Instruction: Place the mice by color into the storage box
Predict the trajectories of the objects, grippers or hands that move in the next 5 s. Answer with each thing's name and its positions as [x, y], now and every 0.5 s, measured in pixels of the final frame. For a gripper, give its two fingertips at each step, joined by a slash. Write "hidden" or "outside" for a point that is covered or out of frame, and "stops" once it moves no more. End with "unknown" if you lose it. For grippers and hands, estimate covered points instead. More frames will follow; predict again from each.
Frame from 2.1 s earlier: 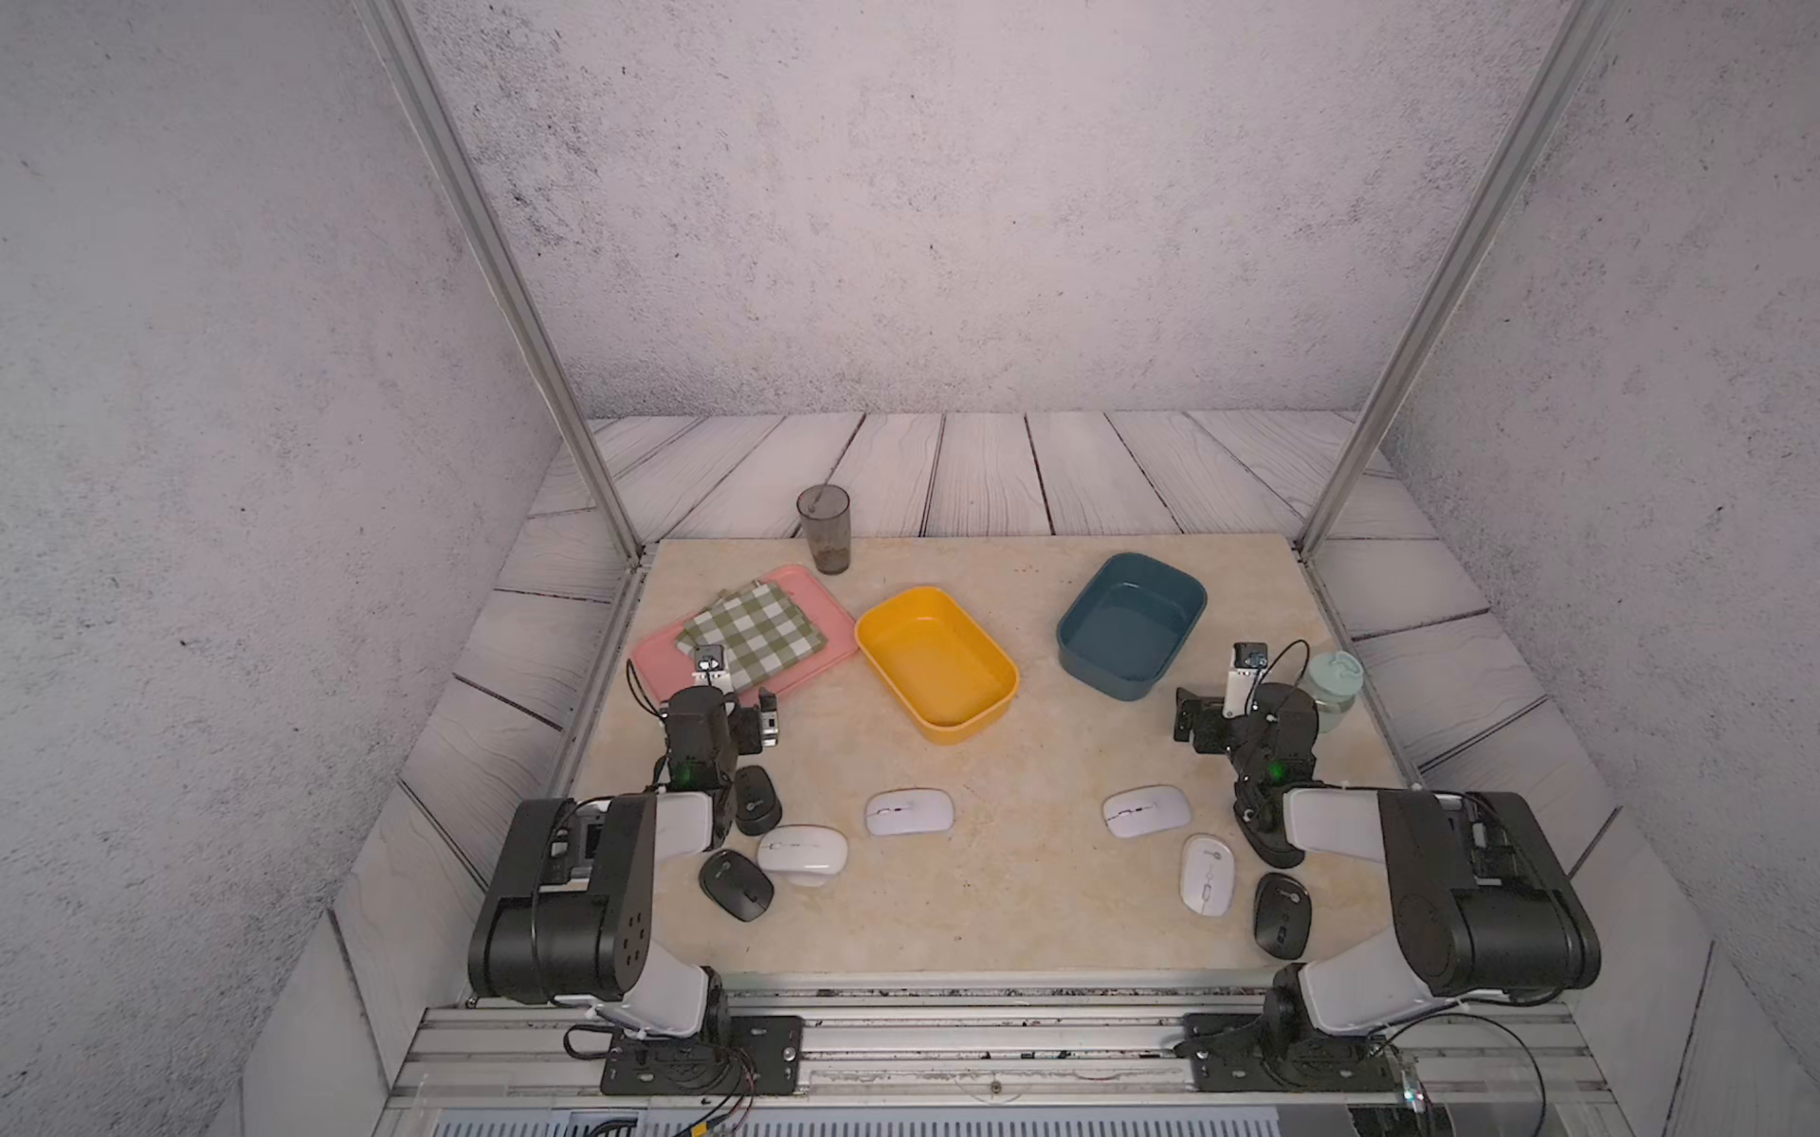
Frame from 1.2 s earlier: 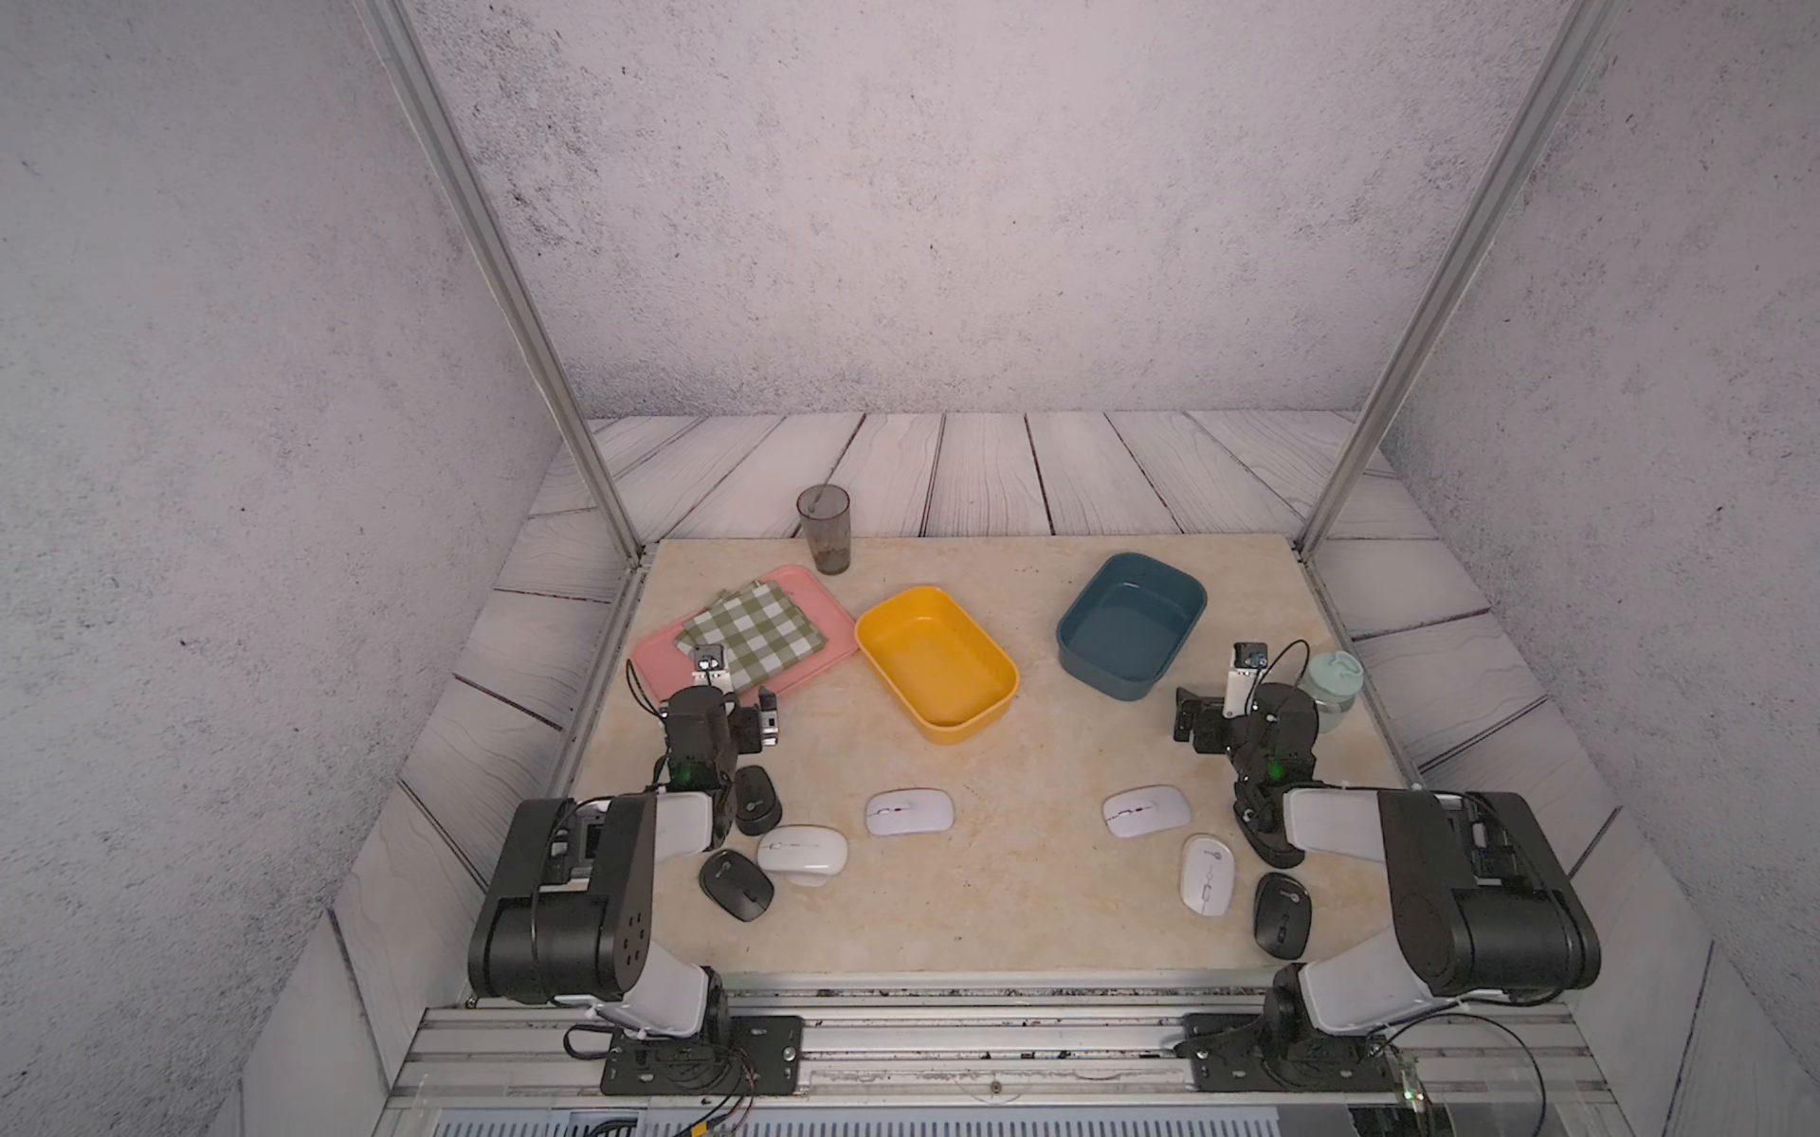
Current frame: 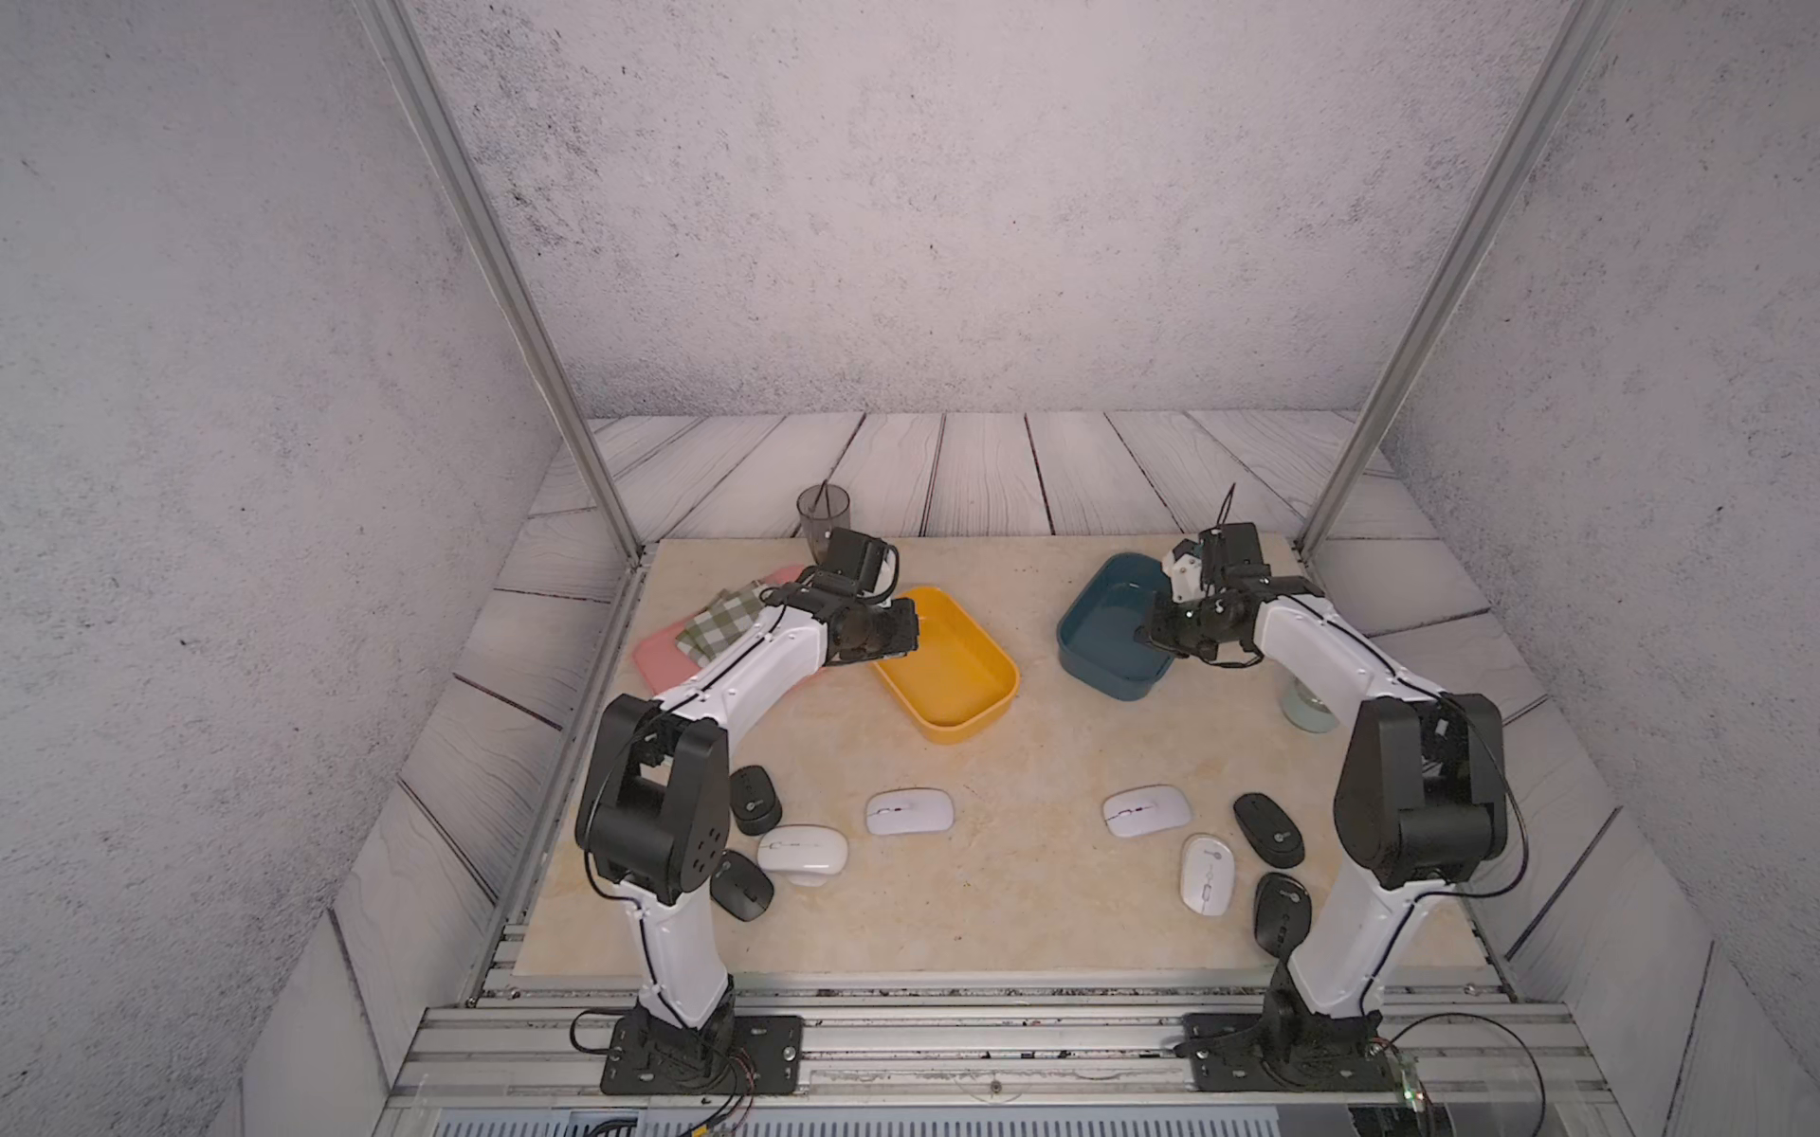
yellow storage box: [936, 662] [936, 662] [936, 662] [935, 665] [931, 681] [927, 698] [924, 708] [924, 708] [927, 704] [934, 693] [936, 691]
teal storage box: [1132, 625] [1132, 625] [1132, 624] [1133, 623] [1125, 644] [1117, 666] [1112, 679] [1112, 679] [1111, 687] [1109, 711] [1115, 719]
robot's left gripper: [910, 637]/[913, 636] [945, 666]/[947, 666] [945, 704]/[948, 704] [945, 704]/[947, 703] [945, 707]/[947, 706] [910, 759]/[913, 759] [908, 688]/[920, 687] [925, 706]/[933, 705] [952, 663]/[961, 661] [964, 634]/[973, 633] [965, 650]/[980, 646]
robot's right gripper: [1132, 636]/[1135, 637] [1091, 666]/[1093, 666] [1088, 696]/[1090, 696] [1102, 604]/[1104, 604] [1094, 669]/[1096, 670] [1097, 734]/[1100, 734] [1107, 675]/[1109, 675] [1097, 666]/[1099, 666] [1052, 684]/[1054, 684] [1038, 758]/[1040, 758] [1061, 746]/[1067, 745]

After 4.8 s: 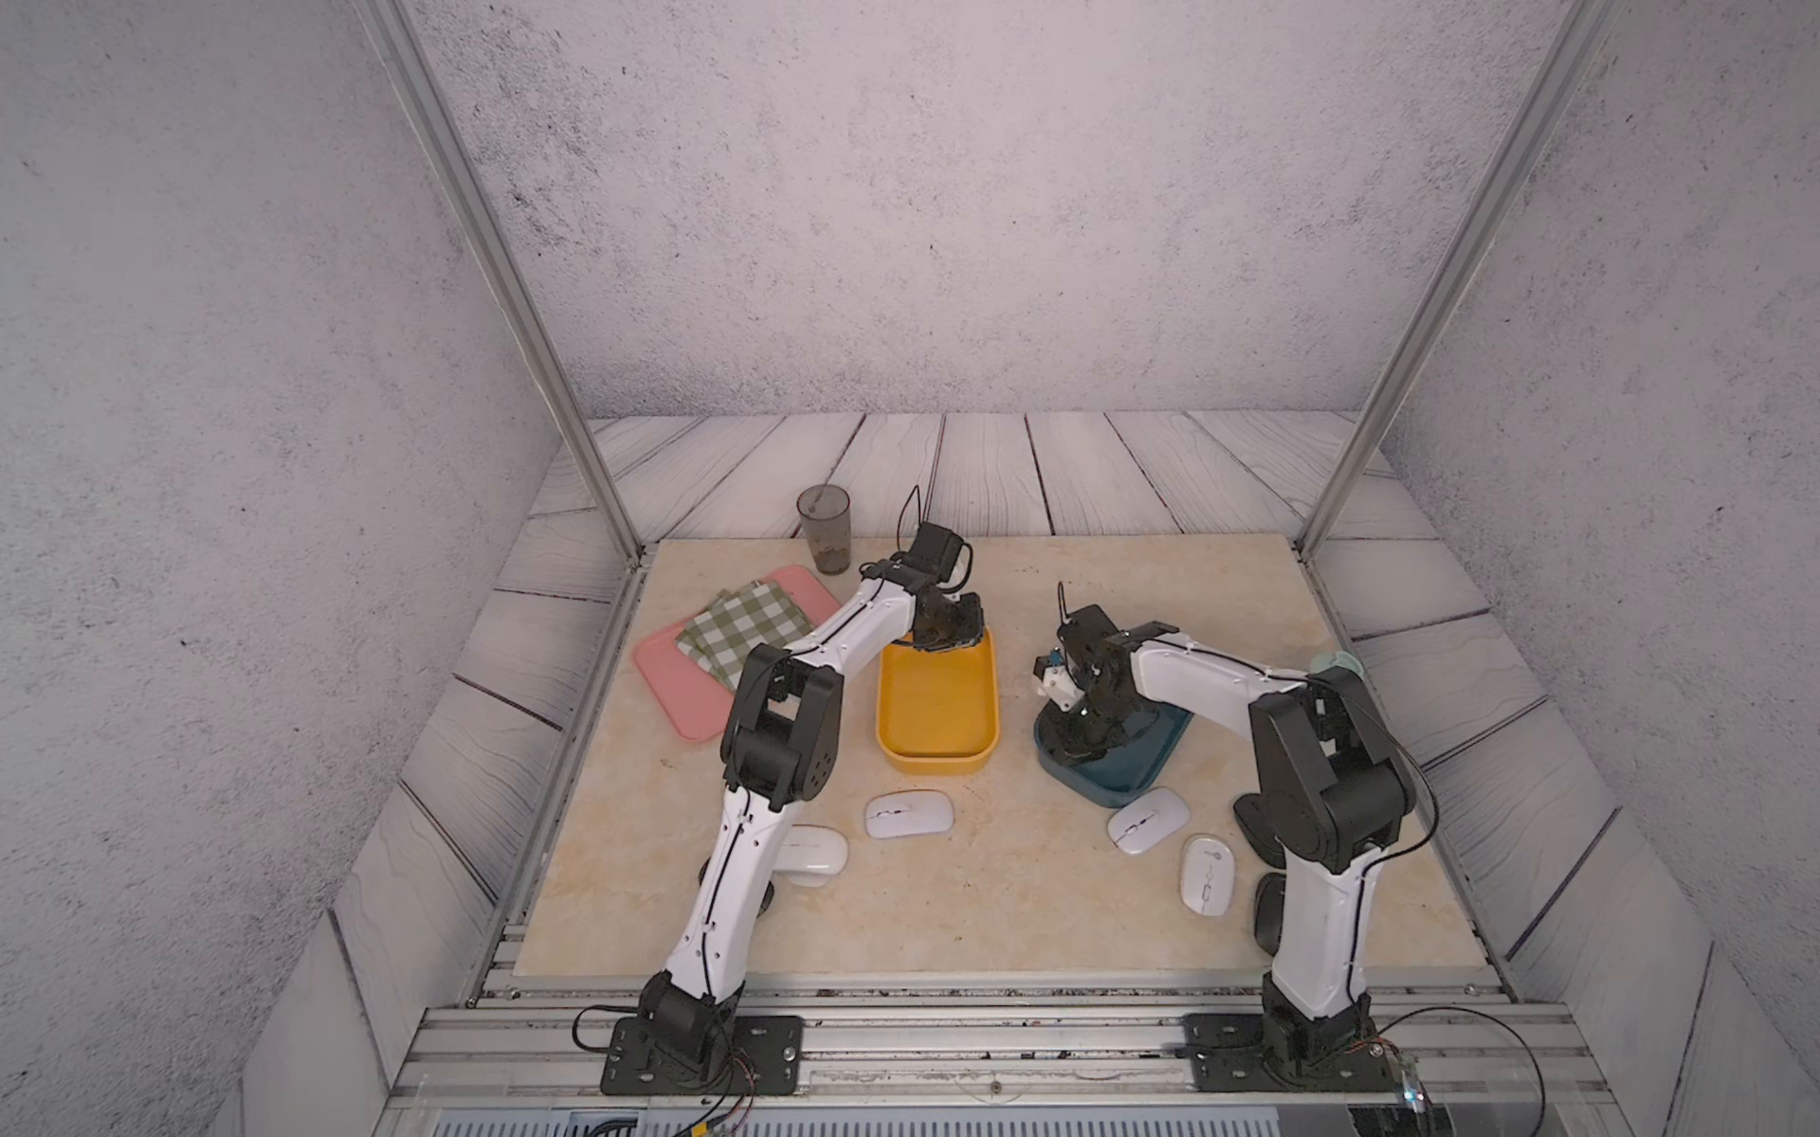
teal storage box: [1115, 719] [1115, 719] [1107, 714] [1095, 706] [1069, 698] stops
small white mouse: [1206, 873] [1206, 873] [1206, 873] [1206, 873] [1206, 873] [1206, 873] [1206, 873] [1206, 873] [1206, 873] [1211, 873] [1151, 842]
robot's left gripper: [971, 640]/[980, 638] [944, 617]/[975, 608] [887, 621]/[929, 613] [833, 673]/[876, 663] [820, 712]/[864, 702] [803, 738]/[864, 729] [817, 792]/[876, 783] [819, 797]/[875, 783] [823, 799]/[878, 784] [821, 801]/[877, 787] [803, 760]/[856, 738]
robot's right gripper: [1052, 765]/[1054, 765] [1127, 686]/[1161, 691] [1211, 734]/[1249, 751] [1163, 686]/[1197, 699] [1120, 665]/[1158, 676] [1163, 732]/[1233, 746] [1174, 804]/[1252, 828] [1166, 851]/[1247, 875] [1175, 862]/[1240, 886] [1186, 866]/[1236, 883] [1142, 812]/[1193, 810]

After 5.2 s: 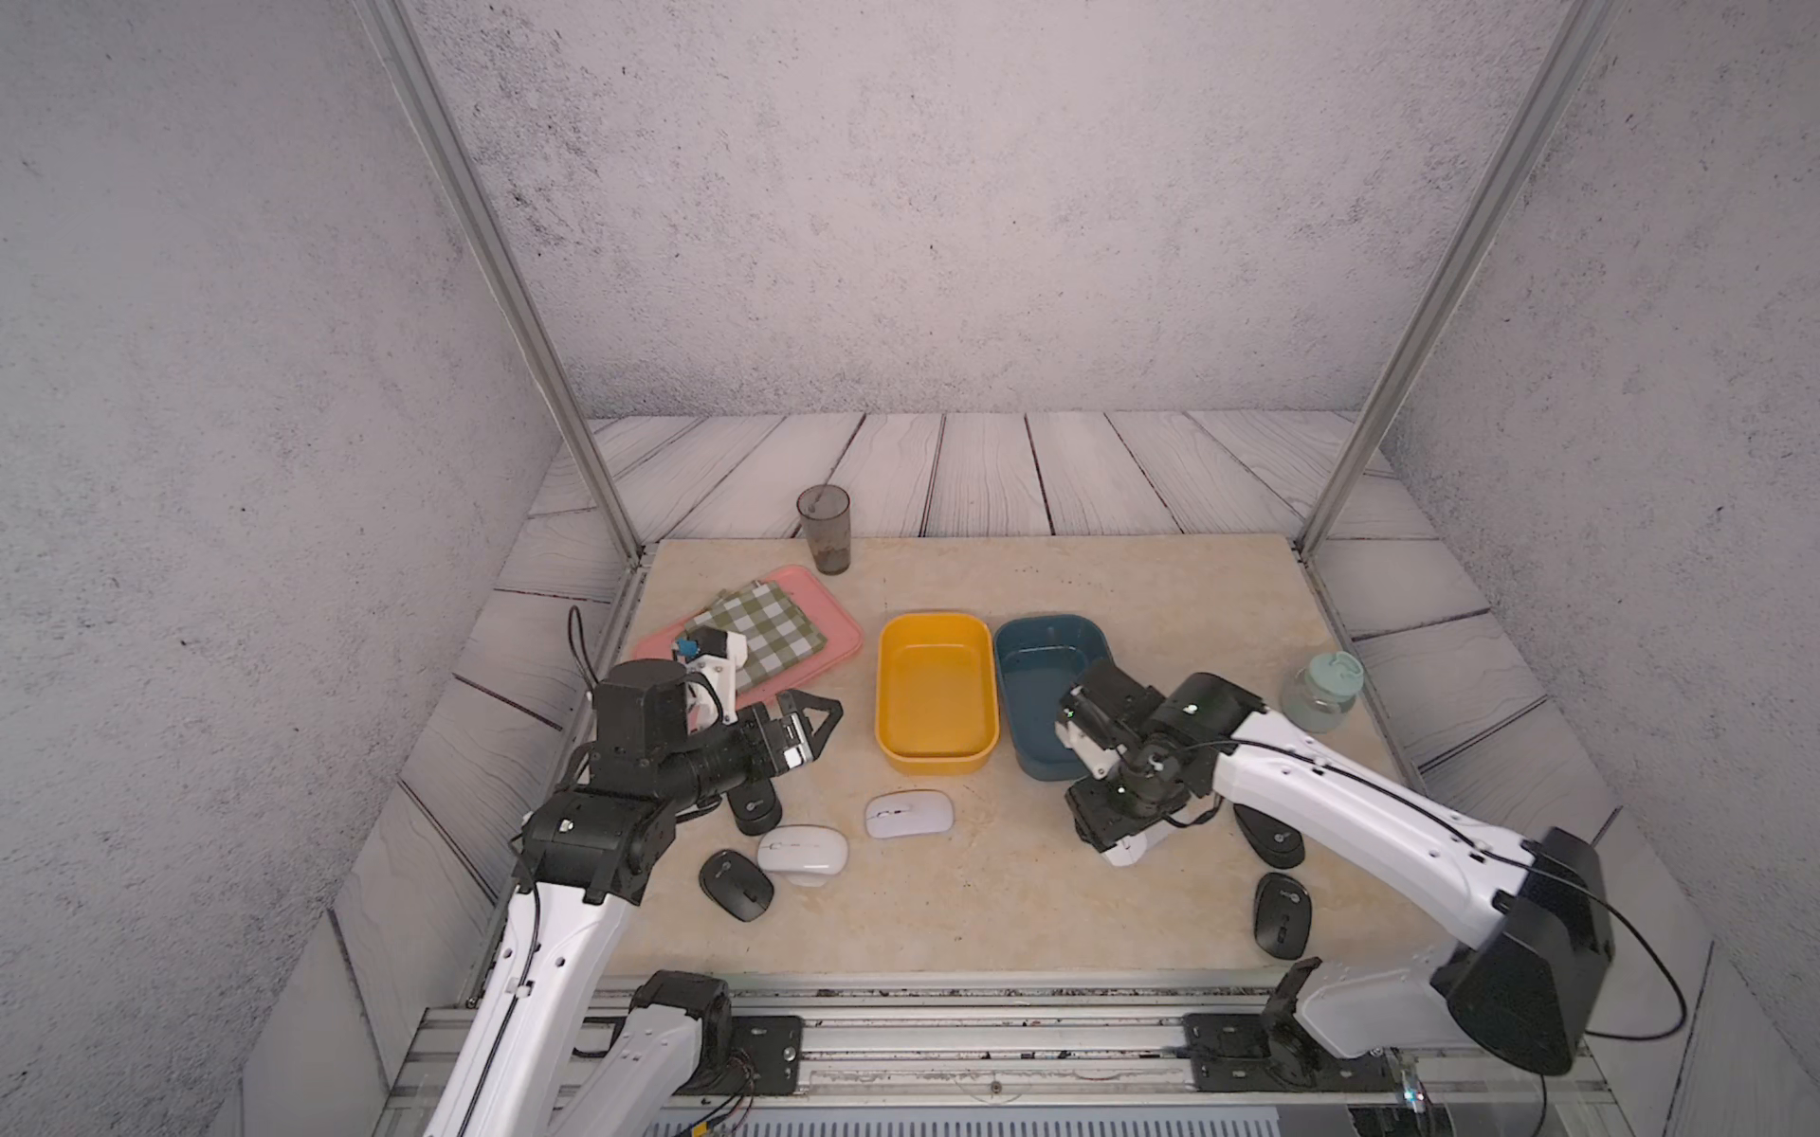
small white mouse: [1126, 830] [1046, 868] [1024, 887] [1024, 887] [1024, 887] [1024, 887] [1024, 887] [1024, 887] [1027, 884] [987, 762] [919, 702]
robot's left gripper: [783, 729]/[838, 707] [753, 710]/[814, 689] [752, 725]/[815, 708] [763, 722]/[827, 713] [911, 791]/[968, 849] [963, 837]/[978, 919] [1005, 835]/[1008, 916] [1022, 852]/[1022, 916] [1021, 860]/[1029, 909] [965, 755]/[1003, 782] [894, 696]/[939, 698]
robot's right gripper: [1083, 835]/[1125, 811] [1024, 892]/[1042, 845] [1017, 915]/[1029, 864] [1000, 900]/[1034, 826] [1128, 744]/[1194, 744] [1145, 737]/[1203, 755] [1143, 750]/[1201, 768] [1143, 754]/[1202, 772] [1145, 753]/[1204, 771] [1161, 714]/[1221, 737] [1158, 714]/[1217, 743]

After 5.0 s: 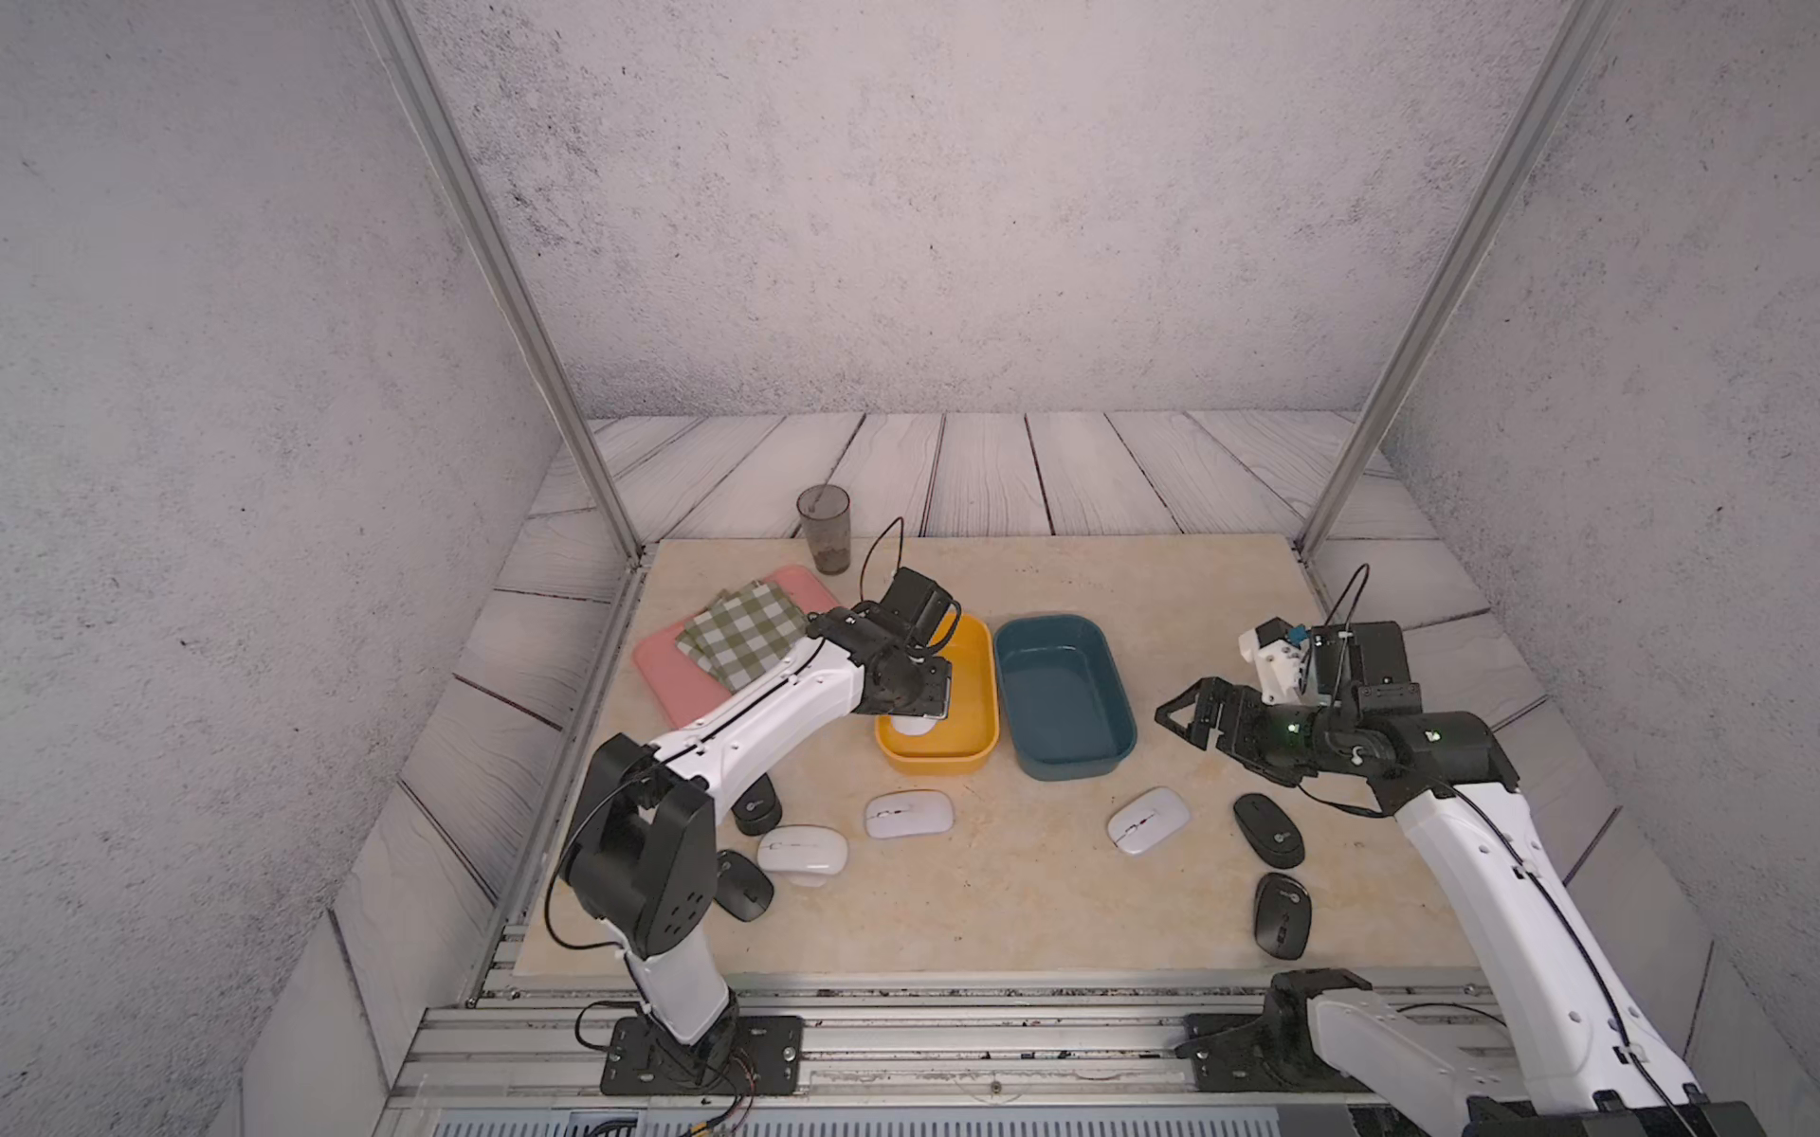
flat white mouse: [1146, 821] [1146, 821] [1146, 821] [1146, 821] [1146, 821] [1146, 821] [1146, 821] [1163, 832] [1155, 835] [1107, 854] [1047, 888]
robot's left gripper: [894, 696]/[939, 698] [894, 702]/[936, 702] [884, 703]/[934, 700] [891, 689]/[947, 683] [895, 707]/[958, 725] [872, 732]/[935, 753] [857, 740]/[920, 760] [843, 751]/[907, 771] [822, 757]/[888, 779] [775, 748]/[847, 765] [773, 751]/[845, 770]
robot's right gripper: [1158, 714]/[1217, 743] [1152, 738]/[1210, 768] [1151, 746]/[1209, 776] [1157, 759]/[1218, 791] [1152, 821]/[1214, 862] [1139, 816]/[1201, 855] [1126, 805]/[1189, 841] [1137, 820]/[1184, 844] [1142, 829]/[1189, 837] [1035, 861]/[1070, 831] [1026, 925]/[1043, 881]

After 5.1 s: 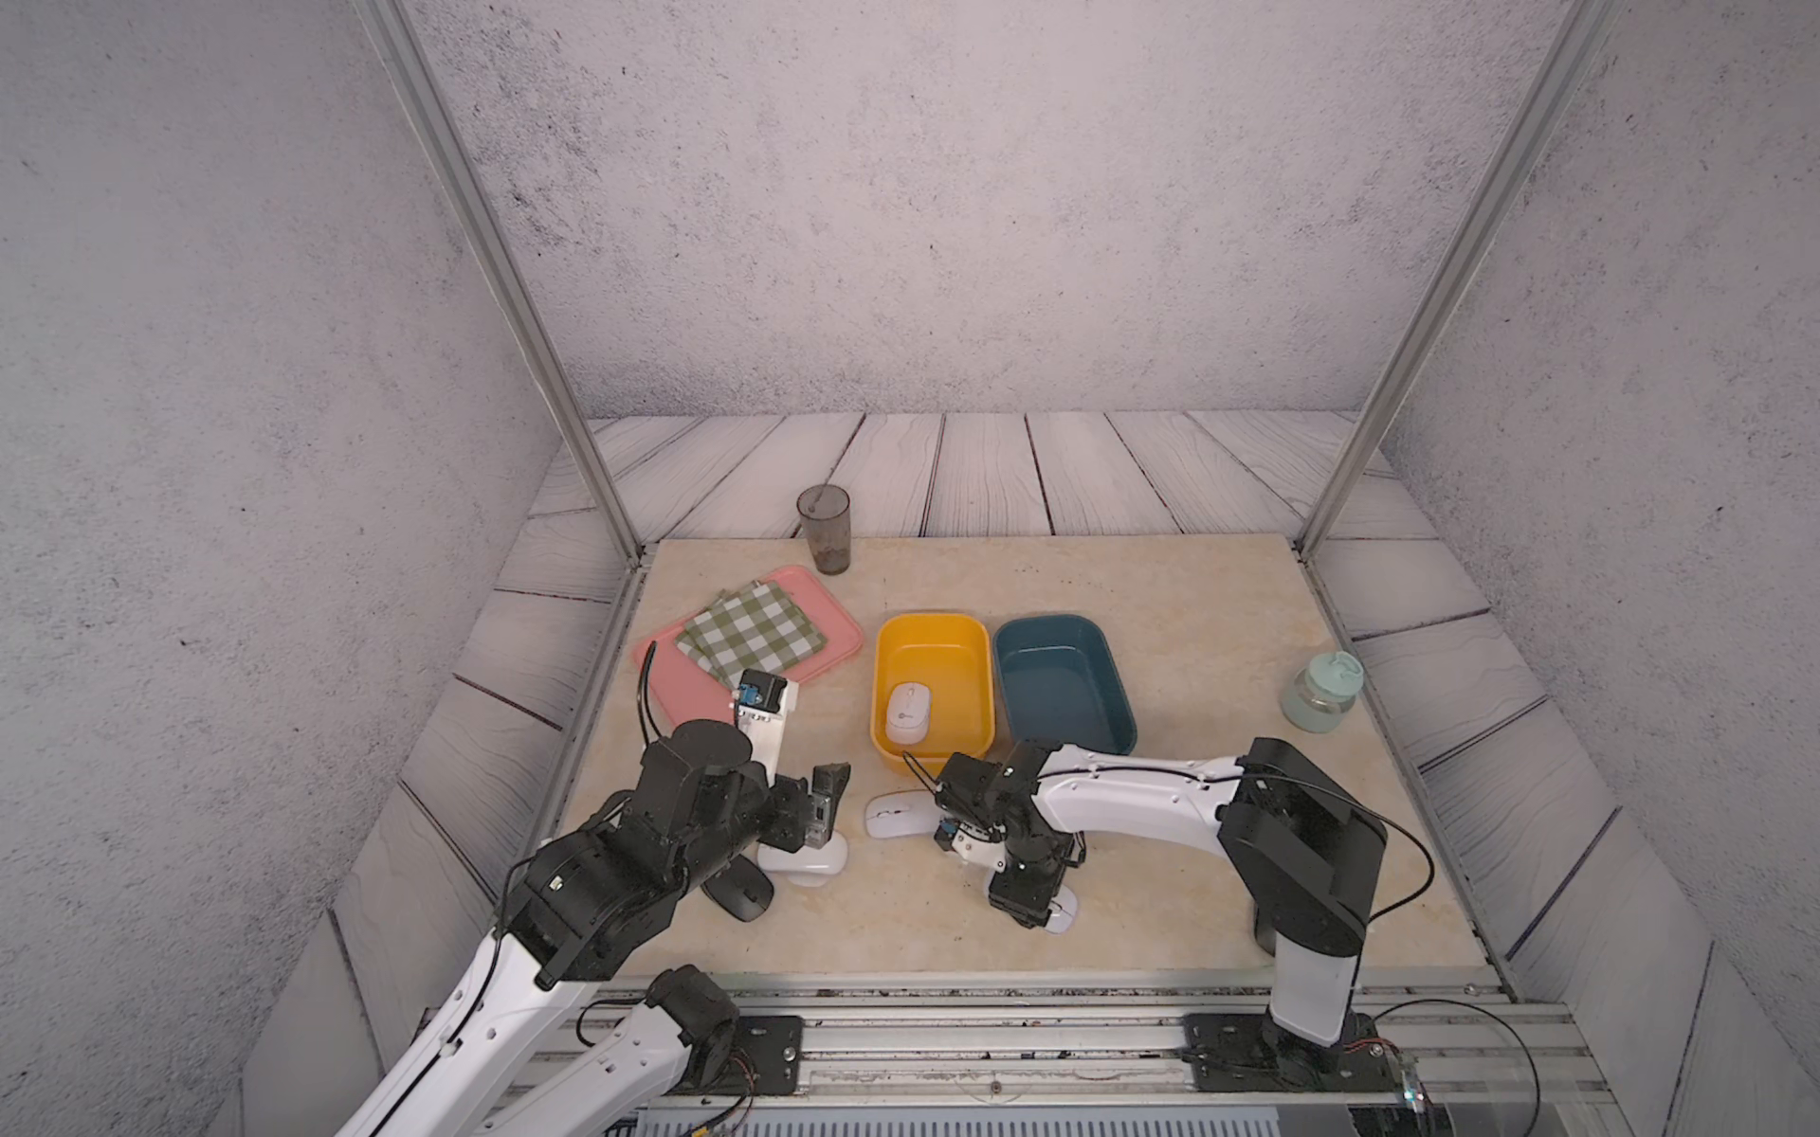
flat white mouse: [1035, 895] [1031, 894] [1029, 893] [1029, 893] [1029, 893] [1031, 891] [1034, 878] [1009, 811] [918, 679] [933, 692] [947, 705]
robot's left gripper: [775, 750]/[846, 770] [789, 750]/[860, 773] [889, 748]/[938, 812] [995, 854]/[989, 936] [1019, 847]/[1005, 924] [1033, 847]/[1020, 918] [1033, 865]/[1028, 912] [996, 795]/[1020, 837] [898, 683]/[942, 684] [914, 708]/[955, 706] [932, 707]/[973, 704]
robot's right gripper: [1025, 924]/[1041, 880] [1007, 922]/[1034, 858] [1100, 777]/[1163, 763] [1128, 773]/[1187, 793] [1132, 774]/[1190, 795] [1132, 781]/[1190, 801] [1132, 775]/[1190, 796] [1154, 721]/[1214, 746] [1162, 707]/[1220, 738] [1157, 729]/[1215, 761] [1152, 740]/[1210, 771]

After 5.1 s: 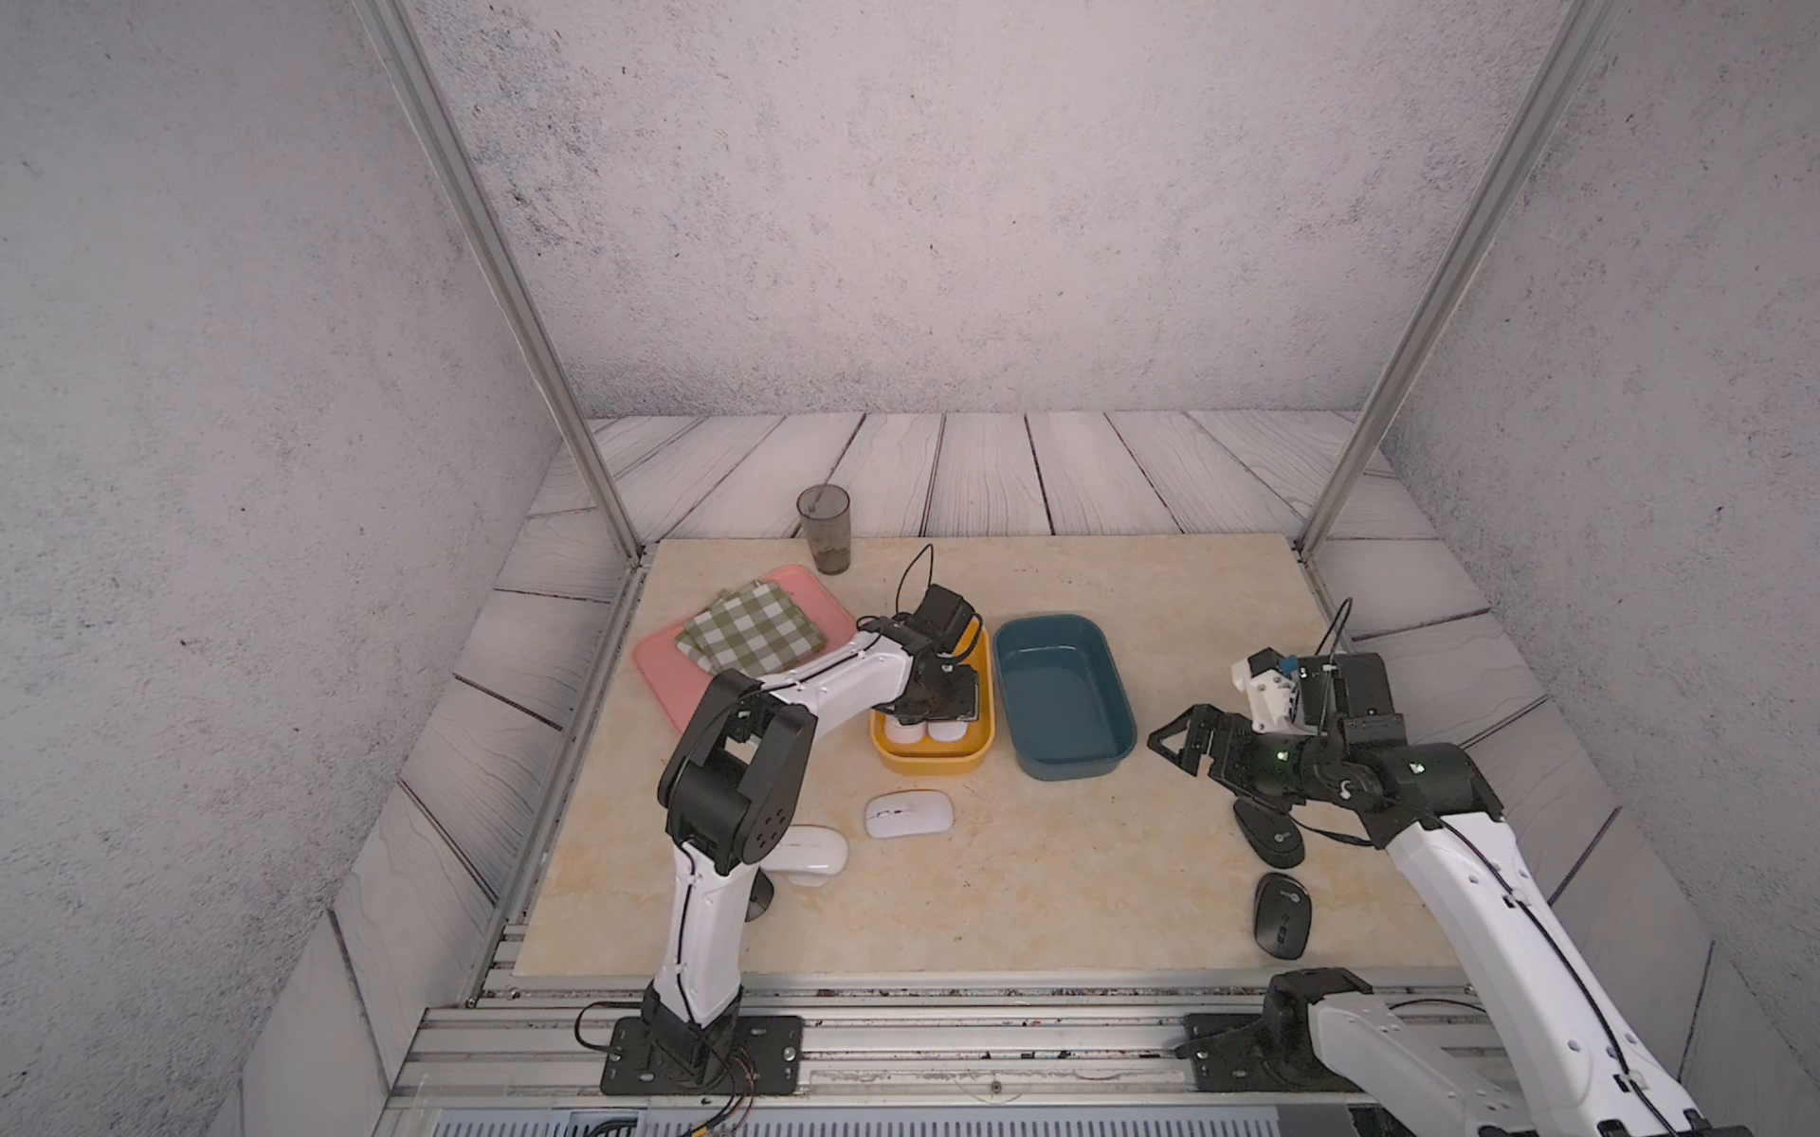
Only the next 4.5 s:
flat white mouse: [907, 813] [907, 813] [907, 813] [907, 813] [907, 813] [907, 813] [910, 821] [930, 846] [940, 866] [926, 888]
robot's left gripper: [933, 712]/[973, 710] [934, 717]/[984, 713] [913, 660]/[973, 660] [830, 763]/[892, 808] [834, 771]/[841, 774] [868, 770]/[874, 770] [887, 793]/[891, 792] [916, 825]/[922, 826] [958, 820]/[966, 821] [948, 867]/[960, 870]
robot's right gripper: [1152, 740]/[1209, 771] [1150, 739]/[1207, 769] [1141, 748]/[1195, 777] [1132, 754]/[1182, 782] [1132, 756]/[1182, 784] [1132, 759]/[1183, 785] [1134, 761]/[1185, 786] [1135, 762]/[1187, 787] [1139, 772]/[1192, 797] [1139, 778]/[1192, 801]

